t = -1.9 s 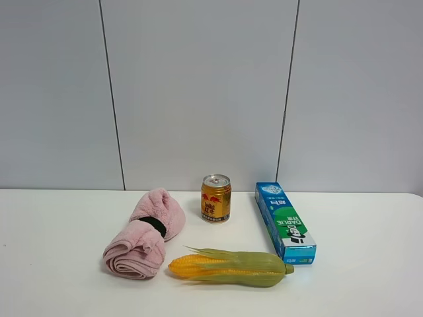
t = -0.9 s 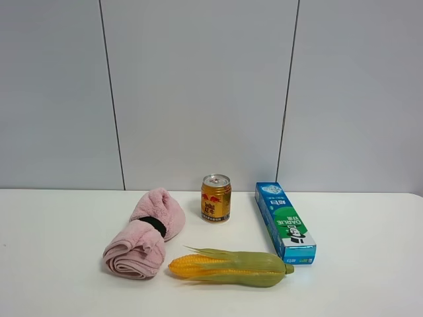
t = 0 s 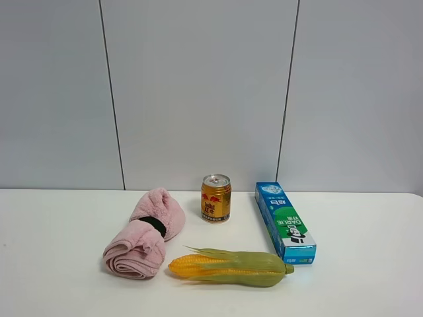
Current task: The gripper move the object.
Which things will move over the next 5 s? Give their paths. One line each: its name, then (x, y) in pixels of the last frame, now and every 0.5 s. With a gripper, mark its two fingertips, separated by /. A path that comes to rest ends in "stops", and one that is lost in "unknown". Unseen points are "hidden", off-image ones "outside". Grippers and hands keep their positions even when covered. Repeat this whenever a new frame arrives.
black robot gripper: outside (74, 55)/(16, 65) (177, 104)/(125, 96) (222, 155)/(191, 151) (237, 173)/(209, 170) (243, 185)/(213, 180) (241, 198)/(210, 191) (233, 200)/(204, 192) (233, 195)/(204, 188) (235, 202)/(205, 193) (237, 206)/(206, 196)

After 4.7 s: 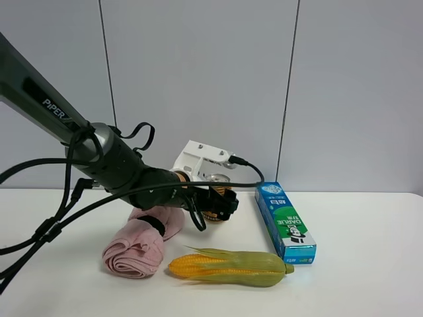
gold Red Bull can: (216, 198) (216, 198) (216, 198) (216, 198) (217, 199) (196, 152) (134, 148) (42, 174) (54, 197) (70, 219) (75, 226)
black robot gripper: (236, 206)/(206, 196) (238, 207)/(206, 196) (240, 207)/(207, 197) (242, 208)/(209, 197) (240, 209)/(213, 197) (221, 152)/(194, 147) (159, 143)/(131, 142) (70, 175)/(37, 171) (79, 195)/(48, 189) (93, 217)/(63, 210) (98, 224)/(68, 216)

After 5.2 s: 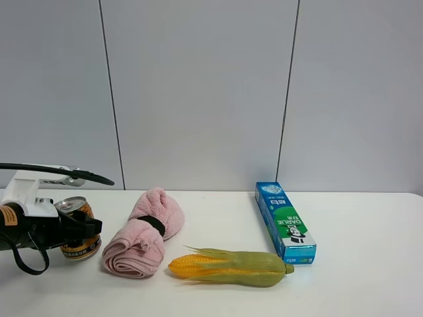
black robot gripper: (100, 227)/(70, 219) (106, 221)/(68, 213) (104, 189)/(66, 186) (79, 147)/(42, 148) outside outside outside outside outside outside outside

